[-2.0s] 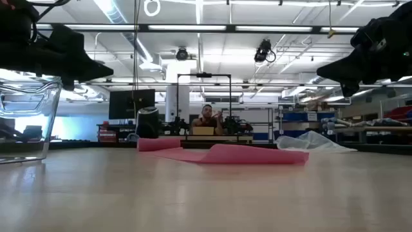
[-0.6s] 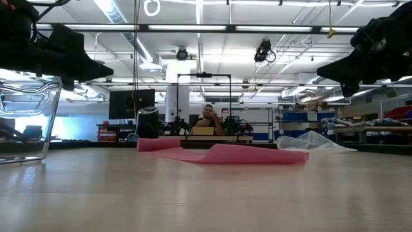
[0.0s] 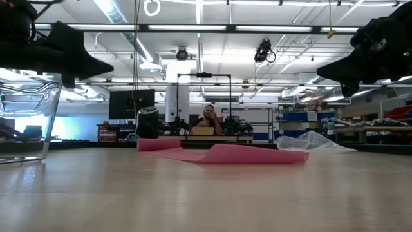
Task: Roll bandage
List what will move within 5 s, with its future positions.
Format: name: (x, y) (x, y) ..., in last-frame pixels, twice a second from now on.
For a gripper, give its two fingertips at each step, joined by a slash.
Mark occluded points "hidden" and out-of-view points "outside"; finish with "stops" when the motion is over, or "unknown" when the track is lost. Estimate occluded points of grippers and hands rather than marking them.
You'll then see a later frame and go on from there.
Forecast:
pink bandage roll: (222, 152) (222, 152) (222, 152) (222, 152) (222, 152) (222, 152) (221, 152) (246, 145) (272, 137) (286, 142) (284, 167)
robot's left gripper: (114, 66)/(114, 66) (115, 32)/(115, 31) (153, 46)/(152, 45) (211, 76)/(211, 75) (250, 127)/(252, 124) (258, 151)/(261, 151) (257, 154)/(257, 155) (282, 113)/(283, 113) (302, 85)/(302, 85) (294, 93)/(300, 89) (309, 59)/(342, 19)

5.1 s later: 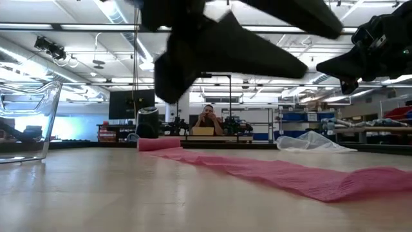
robot's left gripper: (307, 81)/(341, 46) (326, 170)/(342, 165) (370, 175)/(390, 171) (373, 184)/(395, 181) (382, 176)/(406, 172) (385, 172)/(409, 168) outside (341, 142)/(353, 143) (355, 156)/(358, 157) (362, 188)/(365, 189) (392, 183)/(397, 184)
robot's right gripper: (317, 69)/(316, 70) (317, 68)/(316, 69) (317, 66)/(316, 67) (317, 55)/(316, 57) (345, 33)/(344, 34) (348, 65)/(348, 66) (337, 65)/(337, 65) (325, 130)/(325, 130) (316, 174)/(316, 174) (317, 176)/(317, 176) (316, 177)/(316, 177)

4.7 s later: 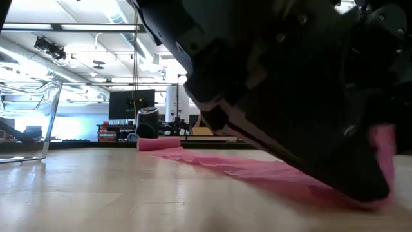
robot's left gripper: (374, 191)/(378, 192) (408, 180)/outside (347, 152)/(357, 152) (366, 197)/outside outside (335, 176)/(337, 177) (373, 184)/(376, 184) outside (374, 146)/(386, 147) (343, 168)/(376, 177) (348, 171)/(371, 177)
robot's right gripper: (317, 176)/(317, 176) (316, 178)/(316, 178) (318, 179)/(318, 179) (319, 179)/(319, 179) (321, 180)/(321, 180) (323, 180)/(323, 180) stops

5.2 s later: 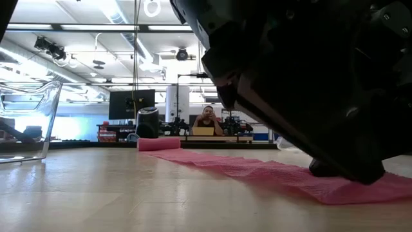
robot's left gripper: (356, 171)/(368, 174) (348, 69)/(365, 63) outside outside outside outside (177, 55)/(178, 54) (143, 94)/(143, 94) (159, 77)/(159, 76) (141, 108)/(143, 105) (127, 132)/(131, 128)
robot's right gripper: (324, 182)/(324, 182) (326, 182)/(325, 182) (325, 176)/(325, 176) (343, 172)/(340, 172) (344, 168)/(342, 168) (369, 118)/(367, 119) (229, 42)/(226, 46) (230, 86)/(230, 86) stops

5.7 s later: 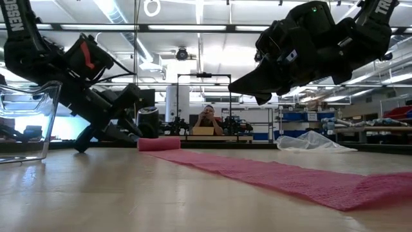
pink bandage roll: (286, 176) (286, 176) (286, 176) (286, 176) (286, 176) (287, 176) (287, 175) (282, 173) (274, 170) (264, 166) (264, 165)
robot's left gripper: (135, 142)/(143, 135) (137, 142)/(145, 134) (137, 144)/(144, 136) (135, 146)/(143, 138) (136, 148)/(145, 141) (142, 143)/(150, 137) (143, 148)/(152, 142) (151, 143)/(153, 142) (160, 129)/(160, 129) (166, 121)/(166, 121) (167, 120)/(167, 120)
robot's right gripper: (229, 88)/(229, 88) (224, 88)/(224, 88) (194, 119)/(194, 119) (184, 139)/(184, 139) (186, 135)/(186, 135) (185, 138)/(185, 138) (183, 138)/(183, 138) (176, 136)/(176, 136) (186, 107)/(186, 107) (304, 79)/(302, 80) (379, 141)/(348, 144)

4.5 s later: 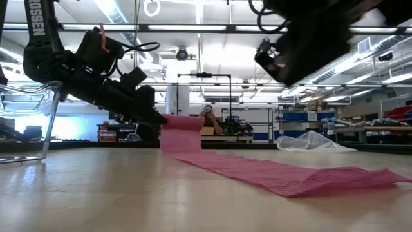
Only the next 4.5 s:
pink bandage roll: (264, 166) (264, 165) (263, 165) (245, 123) (203, 76) (197, 71) (203, 61) (216, 47) (216, 47) (207, 65)
robot's left gripper: (166, 121)/(166, 121) (167, 120)/(167, 120) (167, 119)/(167, 119) (167, 120)/(167, 120) (168, 119)/(169, 119) (168, 117)/(168, 117) (172, 108)/(172, 108) (193, 56)/(193, 56) (188, 19)/(188, 19) (186, 6)/(186, 6)
robot's right gripper: (292, 82)/(291, 82) (381, 137)/(351, 141) (396, 185)/(366, 181) (317, 26)/(316, 26) outside outside outside (215, 24)/(215, 24) (215, 63)/(215, 63) (213, 53)/(216, 54)

